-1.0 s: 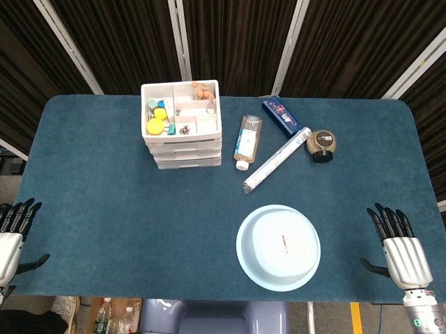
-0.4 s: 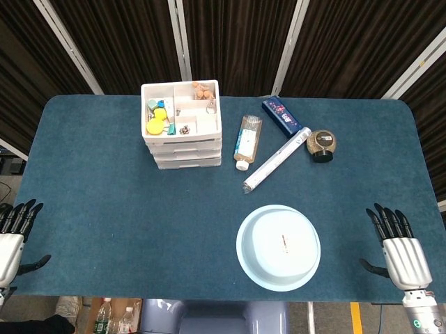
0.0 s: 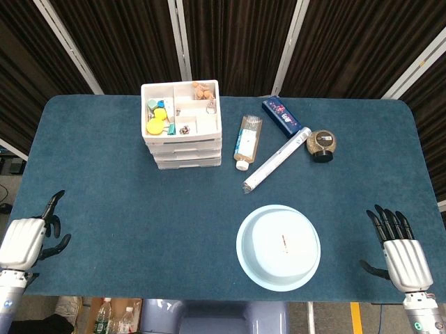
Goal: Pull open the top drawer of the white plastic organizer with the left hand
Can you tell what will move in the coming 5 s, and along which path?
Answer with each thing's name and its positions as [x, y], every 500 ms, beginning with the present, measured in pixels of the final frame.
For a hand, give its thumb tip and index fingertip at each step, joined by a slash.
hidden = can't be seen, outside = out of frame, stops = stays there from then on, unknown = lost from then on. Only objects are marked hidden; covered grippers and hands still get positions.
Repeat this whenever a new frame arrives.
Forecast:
translucent top drawer: [183, 127] [183, 127] [183, 127] [183, 127] [183, 127] [184, 127] [185, 128] [185, 136] stops
left robot hand: [70, 235]/[64, 191] [116, 200]/[113, 167] [183, 184]/[182, 159] [192, 173]/[187, 149] [199, 169]/[195, 148] [202, 167]/[198, 148] [203, 168]/[201, 148] [201, 176]/[201, 157] [190, 185]/[191, 165] [180, 181]/[188, 161] [172, 167]/[179, 152]

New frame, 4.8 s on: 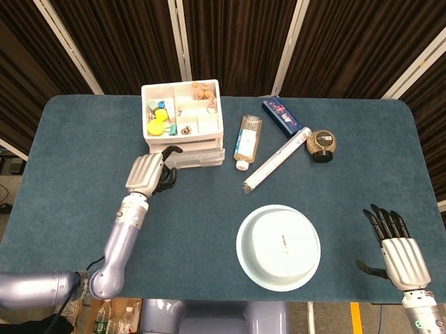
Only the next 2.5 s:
translucent top drawer: [185, 138] [185, 138] [187, 143] [190, 153] stops
left robot hand: [175, 168]/[183, 152] [168, 166]/[173, 152] [175, 172]/[180, 166] [178, 184]/[185, 177] [178, 191]/[185, 170] [166, 202]/[164, 150]

